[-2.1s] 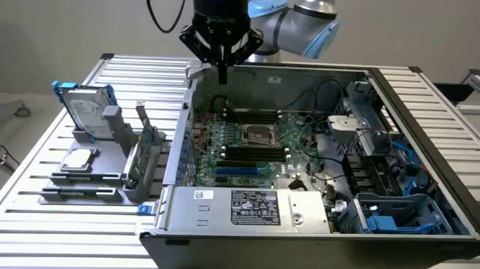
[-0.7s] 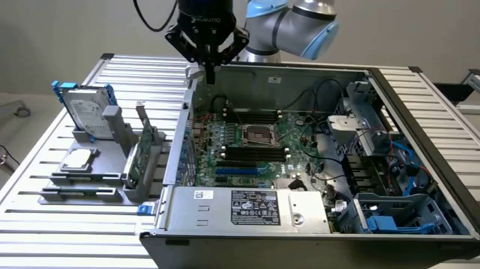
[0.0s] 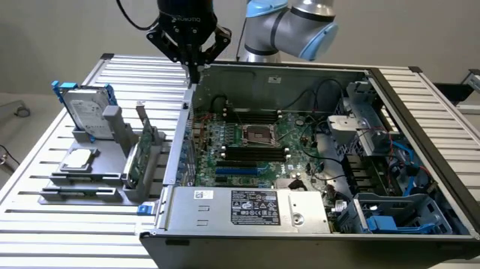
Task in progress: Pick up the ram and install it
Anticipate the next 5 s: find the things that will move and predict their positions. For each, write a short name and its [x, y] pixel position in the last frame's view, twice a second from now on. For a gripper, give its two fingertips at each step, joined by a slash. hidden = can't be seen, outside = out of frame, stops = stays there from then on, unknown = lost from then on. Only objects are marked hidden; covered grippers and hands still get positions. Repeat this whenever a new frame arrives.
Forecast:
gripper: [194, 80]/[194, 80] [182, 80]/[181, 80] [169, 80]/[168, 80] [156, 81]/[155, 81] [146, 83]/[145, 83] [137, 85]/[137, 85] [128, 87]/[127, 87] [119, 88]/[118, 88] [112, 90]/[112, 90] [106, 92]/[105, 92] [100, 93]/[100, 93]

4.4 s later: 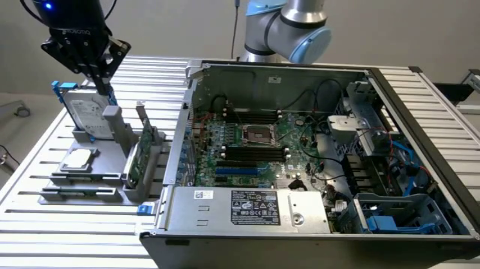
gripper: [107, 91]/[107, 91] [101, 93]/[101, 93] [97, 95]/[97, 95] [92, 97]/[91, 97] [82, 100]/[81, 100] [74, 105]/[74, 105] [69, 109]/[68, 109] [64, 113]/[63, 113] [60, 115]/[60, 115] stops

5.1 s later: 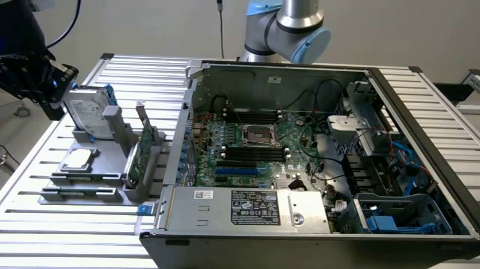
gripper: [58, 116]/[58, 116] [58, 116]/[57, 116] [58, 117]/[58, 117] [59, 118]/[58, 118] [60, 119]/[59, 119] [61, 120]/[60, 120] [62, 121]/[61, 121] [63, 123]/[63, 123] [65, 126]/[64, 126] stops

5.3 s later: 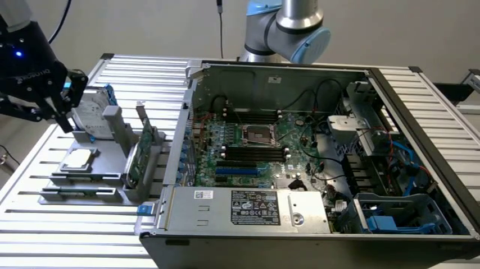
gripper: [68, 129]/[67, 129] [69, 130]/[68, 130] [70, 131]/[69, 131] [71, 132]/[70, 132] [71, 132]/[71, 133] [72, 133]/[72, 133] [73, 133]/[73, 134] [73, 133]/[73, 134] [73, 133]/[73, 134] [68, 134]/[68, 134] [65, 131]/[60, 138]

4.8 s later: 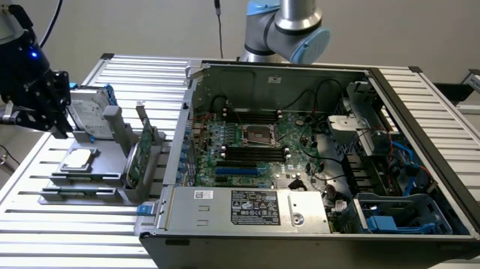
gripper: [66, 132]/[63, 136] [65, 131]/[57, 143] [65, 136]/[55, 150] [66, 141]/[57, 155] [68, 145]/[58, 159] [69, 150]/[60, 164] [70, 155]/[61, 169] [71, 159]/[62, 174] [73, 163]/[64, 178] [74, 167]/[66, 181] [76, 171]/[67, 185]

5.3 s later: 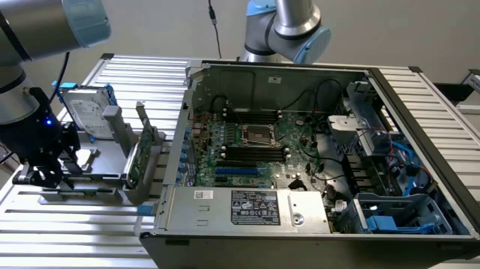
green RAM module: [79, 193] [79, 193] [79, 193] [79, 193] [79, 193] [79, 193] [79, 193] [79, 192] [78, 190] [75, 186] [73, 183]
gripper: [76, 173]/[68, 188] [77, 177]/[69, 192] [79, 180]/[71, 195] [81, 183]/[74, 197] [84, 186]/[77, 200] [85, 187]/[78, 201] [85, 189]/[80, 200] [85, 191]/[82, 198] [83, 193]/[82, 195] [81, 190]/[80, 192] [77, 185]/[76, 186]

